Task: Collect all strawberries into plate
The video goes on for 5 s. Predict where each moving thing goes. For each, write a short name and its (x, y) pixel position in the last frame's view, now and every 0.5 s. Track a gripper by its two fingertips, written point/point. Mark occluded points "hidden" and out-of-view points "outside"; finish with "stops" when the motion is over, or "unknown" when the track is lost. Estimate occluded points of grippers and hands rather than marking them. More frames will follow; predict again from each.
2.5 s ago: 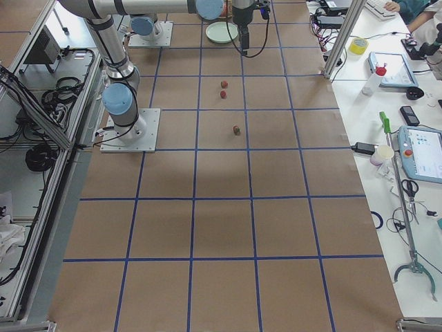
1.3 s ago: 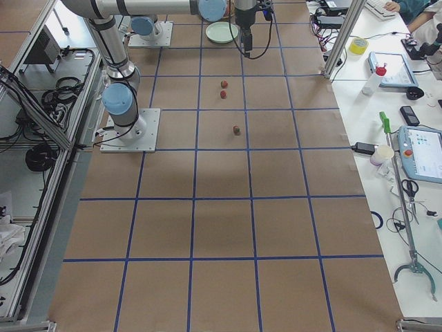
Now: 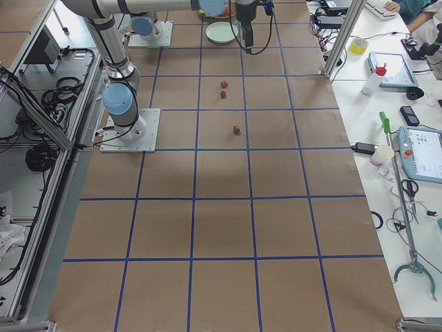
red strawberry: (224, 84) (224, 84) (224, 84) (224, 84) (224, 84) (224, 84) (224, 82) (223, 74) (222, 67) (222, 62) (222, 62)
robot's right gripper: (246, 41)/(249, 53) (250, 41)/(252, 55) (240, 57)/(241, 71) (230, 71)/(230, 82) (226, 78)/(226, 88) (224, 79)/(224, 88) (224, 82)/(224, 86) (228, 64)/(228, 68) (223, 57)/(222, 61) (224, 57)/(222, 63) (239, 54)/(237, 66)

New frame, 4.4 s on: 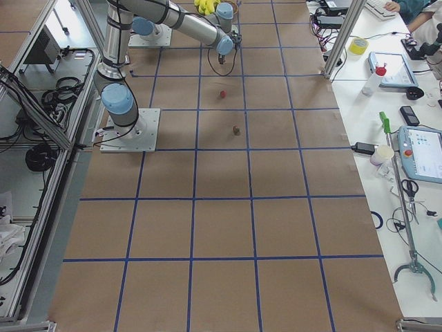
red strawberry: (223, 95) (223, 95) (223, 95) (223, 95) (223, 95) (223, 95) (225, 80) (224, 67) (217, 64) (220, 66) (223, 68)
robot's right gripper: (222, 59)/(221, 64) (236, 49)/(234, 62) (235, 76)/(235, 88) (227, 89)/(225, 100) (222, 91)/(220, 102) (221, 94)/(221, 98) (225, 86)/(225, 90) (220, 62)/(220, 66) (216, 65)/(215, 68) (217, 61)/(215, 69) (230, 59)/(228, 71)

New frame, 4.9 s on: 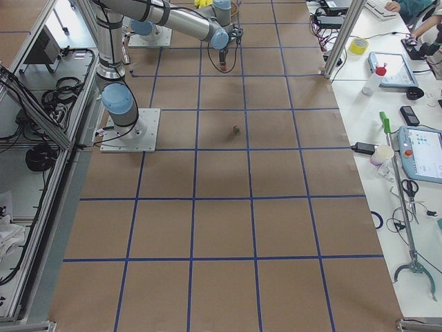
dark red strawberry with green top: (236, 130) (236, 130) (236, 130) (236, 130) (236, 130) (236, 130) (237, 128) (237, 104) (234, 81) (231, 58) (230, 53)
robot's right gripper: (228, 56)/(225, 68) (242, 90)/(242, 103) (235, 115)/(235, 128) (234, 119)/(234, 132) (236, 120)/(236, 133) (235, 125)/(236, 133) (237, 124)/(237, 130) (238, 90)/(238, 95) (231, 64)/(230, 68) (232, 51)/(229, 55) (229, 51)/(227, 56)

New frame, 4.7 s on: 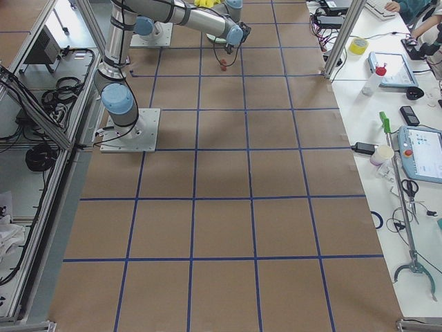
robot's left gripper: outside outside outside/(228, 0) outside/(228, 4) (228, 8)/(233, 17) (230, 26)/(237, 35) (231, 41)/(238, 49) (229, 48)/(235, 57) (226, 54)/(232, 61) (228, 56)/(231, 60) (234, 47)/(236, 50)
robot's right gripper: (231, 49)/(228, 54) (229, 53)/(226, 57) (231, 48)/(225, 57) (239, 47)/(233, 58) (248, 59)/(245, 72) (249, 37)/(249, 52) (243, 27)/(249, 41) (242, 30)/(248, 44) (239, 36)/(245, 51) stops

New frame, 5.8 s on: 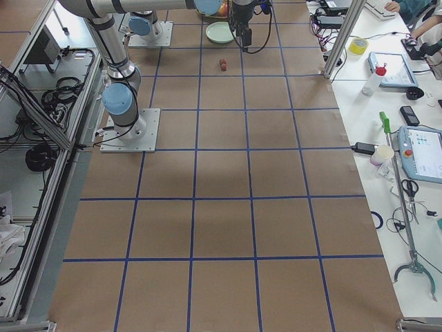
red strawberry: (222, 62) (222, 62) (222, 62) (222, 62) (222, 62) (222, 62) (222, 62) (225, 56) (231, 44) (228, 35) (225, 29)
dark red strawberry with green top: hidden hidden (222, 32) (213, 34) stops
robot's left gripper: (226, 25)/(227, 29) (223, 25)/(223, 29) (225, 23)/(226, 29) (232, 23)/(234, 32) (232, 40)/(233, 48) (225, 52)/(226, 59) (223, 56)/(224, 62) (222, 61)/(222, 63) (228, 50)/(229, 52) (230, 27)/(231, 29) (224, 28)/(225, 30)

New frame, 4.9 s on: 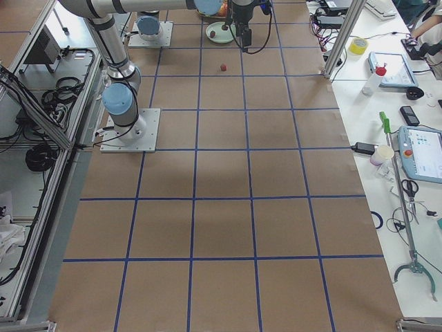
red strawberry: (223, 68) (223, 68) (223, 68) (223, 68) (223, 68) (223, 68) hidden hidden hidden hidden (227, 29)
robot's left gripper: (225, 27)/(225, 30) (225, 25)/(225, 30) (231, 29)/(233, 36) (231, 47)/(232, 54) (224, 61)/(224, 68) (222, 66)/(221, 71) (223, 67)/(223, 69) (233, 48)/(233, 50) (233, 24)/(233, 27) (224, 27)/(225, 30) (224, 22)/(226, 29)

